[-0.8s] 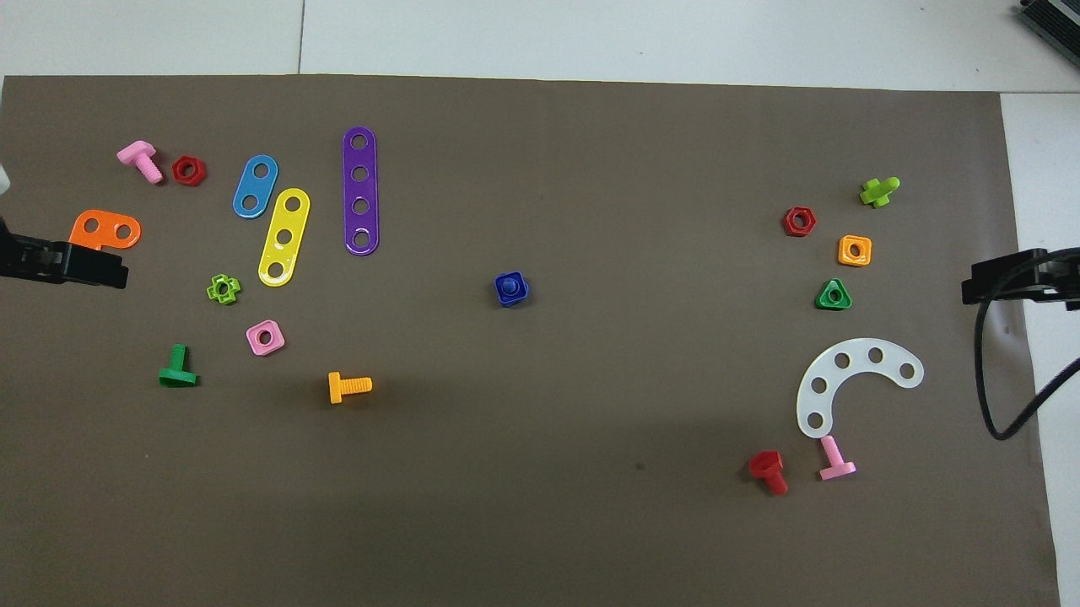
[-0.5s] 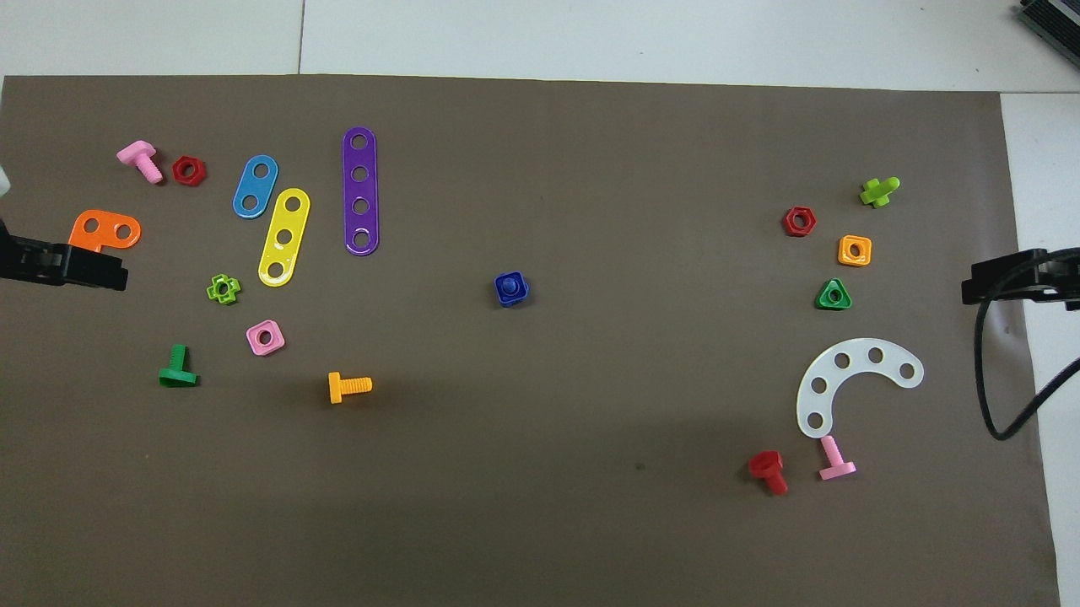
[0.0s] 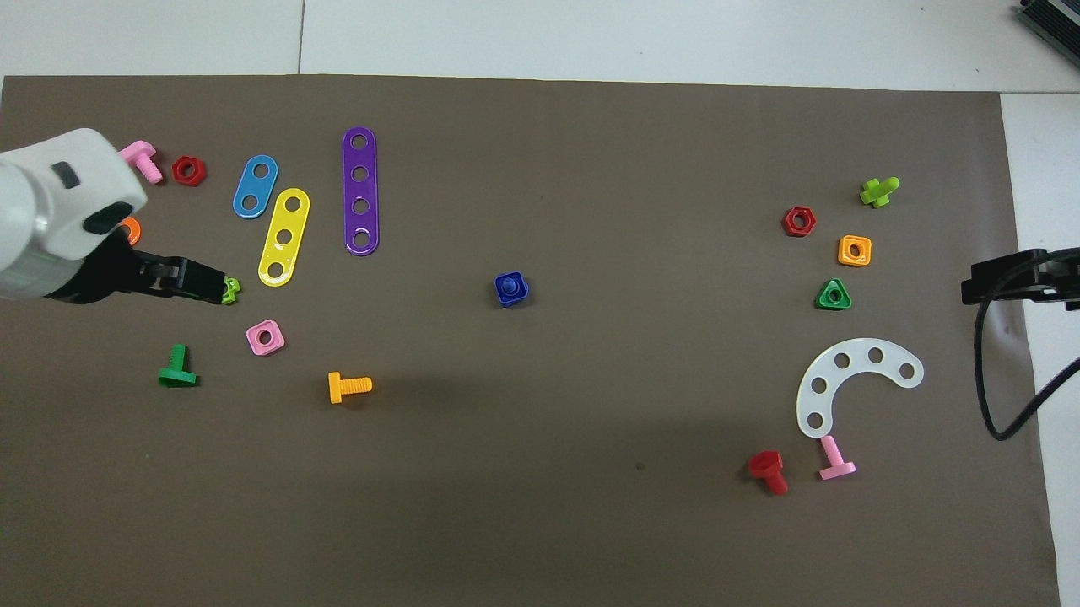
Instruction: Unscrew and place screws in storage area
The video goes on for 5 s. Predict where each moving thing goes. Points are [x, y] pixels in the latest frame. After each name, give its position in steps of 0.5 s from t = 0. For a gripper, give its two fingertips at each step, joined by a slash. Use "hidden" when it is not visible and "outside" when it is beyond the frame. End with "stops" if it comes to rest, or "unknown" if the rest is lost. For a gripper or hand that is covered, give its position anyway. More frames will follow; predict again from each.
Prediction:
blue square nut: [511, 288] [511, 288] [511, 288] [511, 288] [511, 288] [511, 288] [509, 279] [433, 264] [353, 282] [344, 298] [344, 298]
robot's left gripper: [221, 291]/[137, 282] [418, 263]/[346, 266] [518, 267]/[461, 276] [528, 260]/[477, 265] [532, 276]/[492, 279] [525, 276]/[496, 278] [517, 270]/[486, 273] [451, 228]/[418, 236] [348, 274]/[316, 274] [360, 286]/[316, 286] [289, 271]/[224, 271]
robot's right gripper: [1069, 297]/[972, 292] [1069, 297]/[972, 292] [1069, 297]/[971, 292] [1068, 297]/[971, 292] [1068, 297]/[971, 292] [1068, 297]/[971, 292] [1068, 297]/[971, 292] [1068, 297]/[971, 292] [1044, 285]/[948, 282] [791, 258]/[709, 253] [591, 268]/[525, 260]

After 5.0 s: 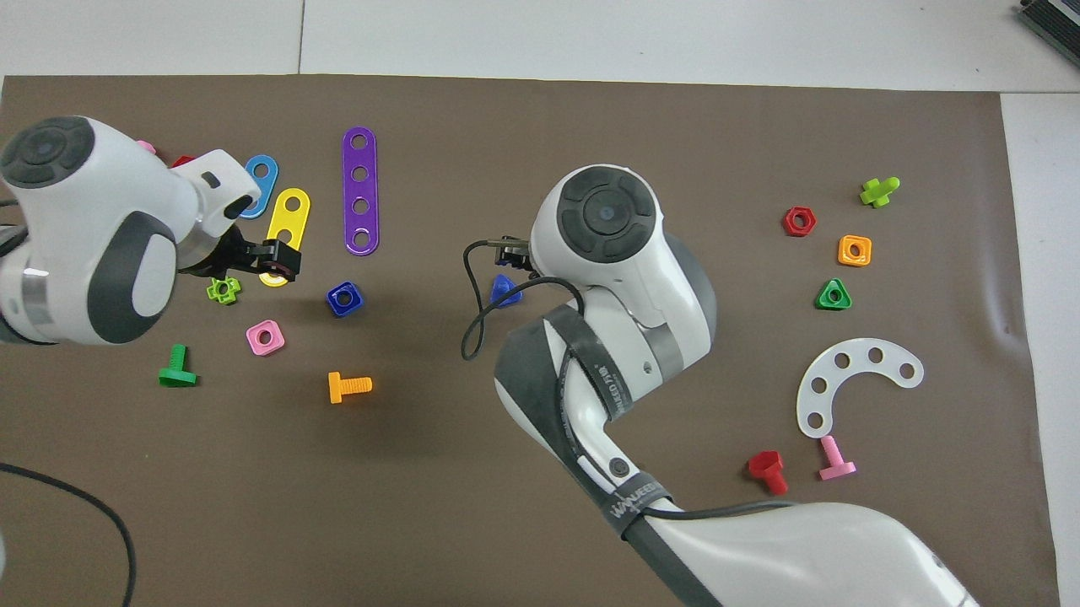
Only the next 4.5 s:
blue triangular-head screw: [505, 292] hidden hidden hidden hidden [753, 263] [768, 280] [776, 294] stops
robot's left gripper: [289, 271]/[224, 271] [150, 285]/[79, 282] [102, 296]/[13, 300] [93, 306]/outside [91, 308]/outside [92, 298]/outside [176, 288]/[84, 289] [160, 290]/[67, 293] [143, 293]/[48, 298] [143, 294]/[48, 298]
robot's right gripper: [591, 268]/[525, 260] [538, 274]/[482, 271] [521, 283]/[487, 282] [520, 289]/[496, 289] [518, 282]/[506, 283] [705, 229]/[691, 229] [789, 281]/[777, 281] [786, 288]/[774, 287] [812, 283]/[767, 282] [982, 244]/[904, 235]

